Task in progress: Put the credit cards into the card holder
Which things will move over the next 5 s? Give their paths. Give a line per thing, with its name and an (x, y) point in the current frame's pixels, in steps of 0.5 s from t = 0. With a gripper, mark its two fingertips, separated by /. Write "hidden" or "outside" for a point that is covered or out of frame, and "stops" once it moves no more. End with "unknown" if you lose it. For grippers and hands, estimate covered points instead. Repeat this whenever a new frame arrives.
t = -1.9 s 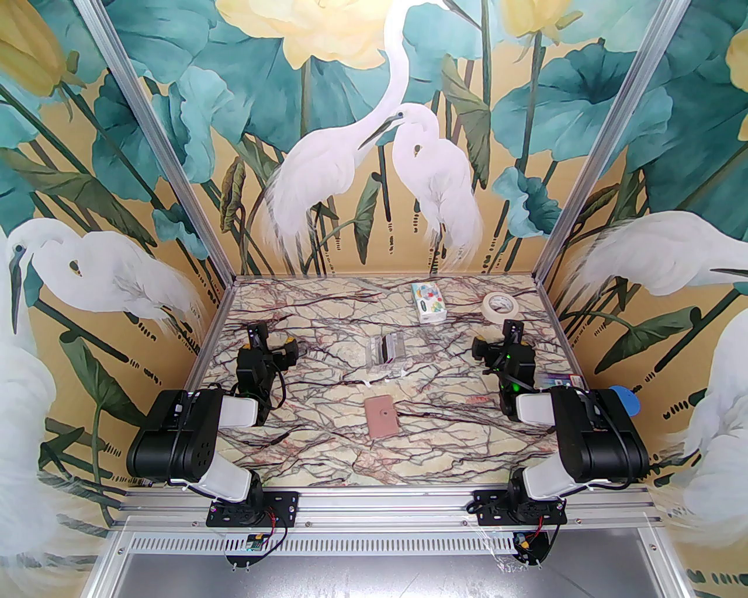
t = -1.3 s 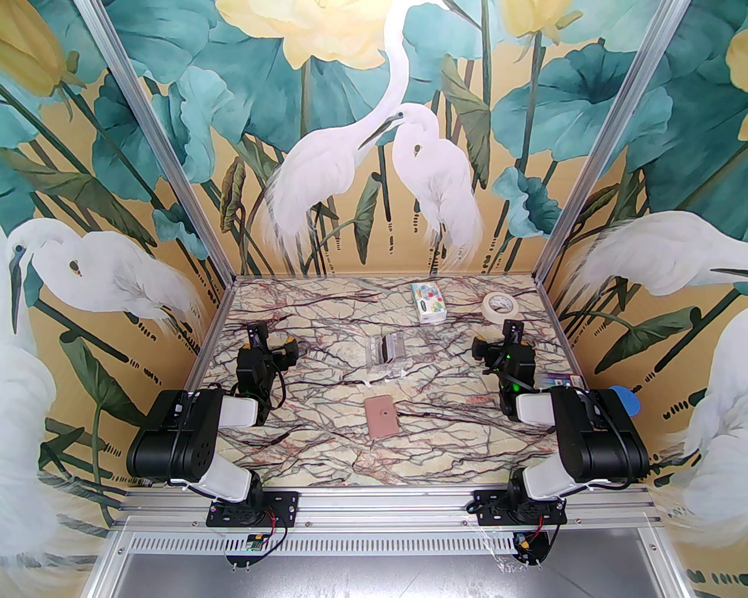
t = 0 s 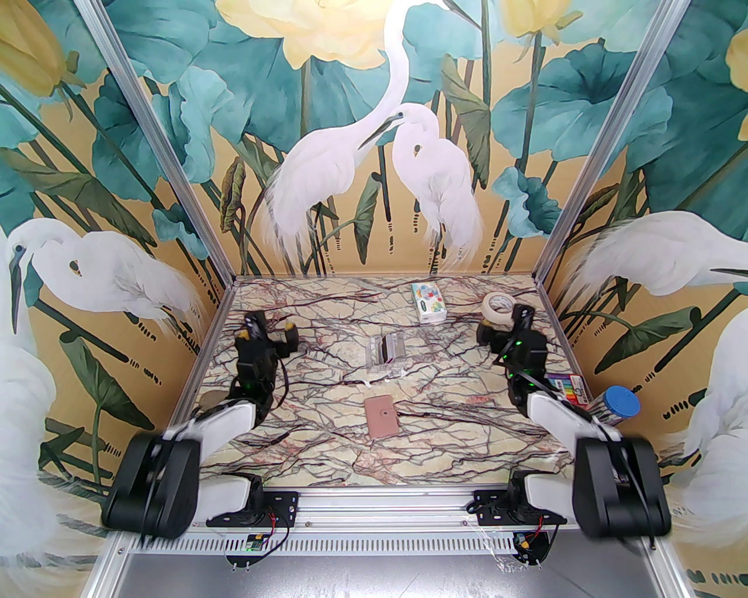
left gripper: (244, 332)/(290, 325) (232, 338)/(277, 329) (293, 378)/(327, 382) (316, 389)/(340, 397) (337, 397)/(349, 409) (354, 405)/(357, 419) (357, 407)/(358, 421) (358, 408)/(359, 423) (360, 409)/(359, 425) (363, 410)/(360, 425) (367, 410)/(364, 424)
right gripper: (484, 322)/(529, 329) (505, 328)/(551, 338) (440, 375)/(475, 364) (417, 389)/(442, 380) (398, 401)/(413, 396) (384, 411)/(389, 409) stops

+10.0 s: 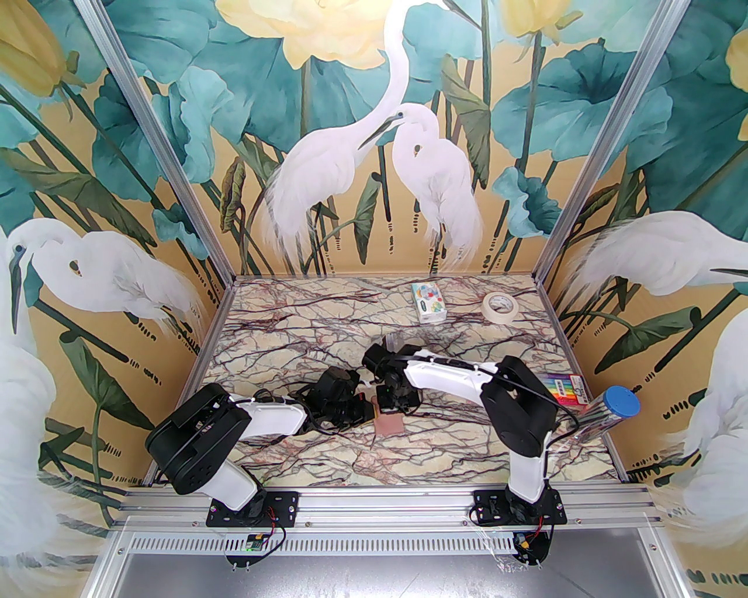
pink card holder: (388, 415) (387, 415) (382, 413) (374, 419) (366, 424) stops
left gripper: (376, 411)/(376, 416) (375, 411)/(375, 416) (374, 410)/(374, 415) (363, 409)/(363, 414) (352, 409)/(352, 414) (347, 409)/(347, 414) (353, 414)/(353, 418) (356, 420)/(356, 424) stops

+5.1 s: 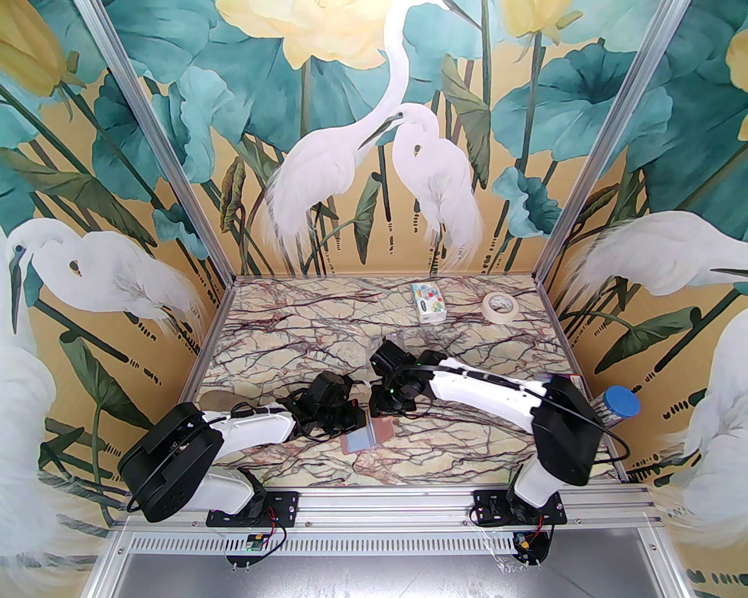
right gripper: (376, 412)/(381, 411) (383, 417)/(388, 416) (373, 410)/(377, 409) (374, 415)/(379, 414) (384, 419)/(389, 418) (386, 423)/(390, 422) (386, 426)/(390, 424) (386, 422)/(391, 421) (386, 397)/(393, 396) (387, 372)/(396, 371) (384, 353)/(395, 352)

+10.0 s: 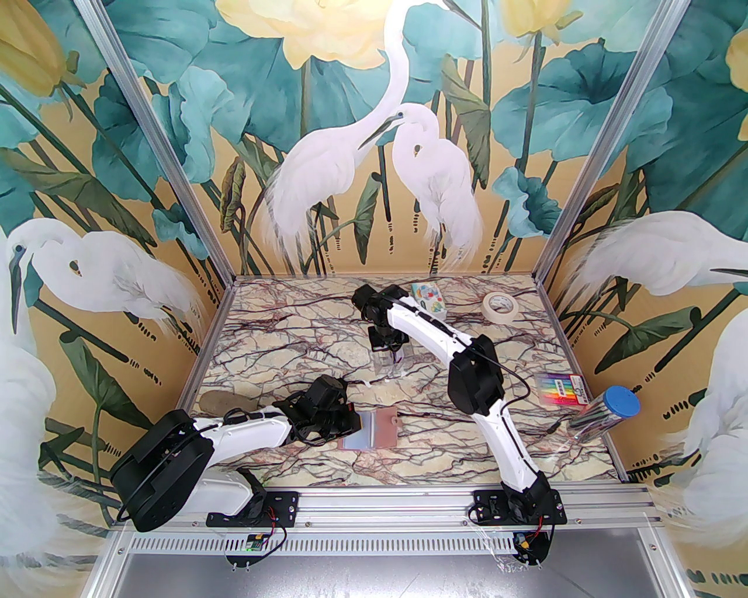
black credit card: (393, 350) (393, 340) (392, 354) (397, 371) (392, 364) (382, 366) (377, 373) (374, 377) (374, 378) (380, 392) (381, 398)
left gripper: (352, 426)/(352, 431) (352, 426)/(352, 431) (352, 426)/(352, 431) (363, 406)/(363, 412) (363, 388)/(364, 396) (368, 377)/(369, 388) (368, 379)/(369, 389) (365, 379)/(367, 386) (365, 378)/(367, 383) (372, 391)/(374, 396) (372, 396)/(374, 401)
right gripper: (389, 348)/(394, 347) (390, 339)/(395, 338) (389, 355)/(394, 354) (401, 373)/(402, 377) (399, 366)/(398, 371) (390, 367)/(389, 372) (385, 373)/(384, 377) (383, 376)/(381, 380) (382, 376)/(381, 381) (395, 380)/(390, 404) (395, 388)/(390, 409)

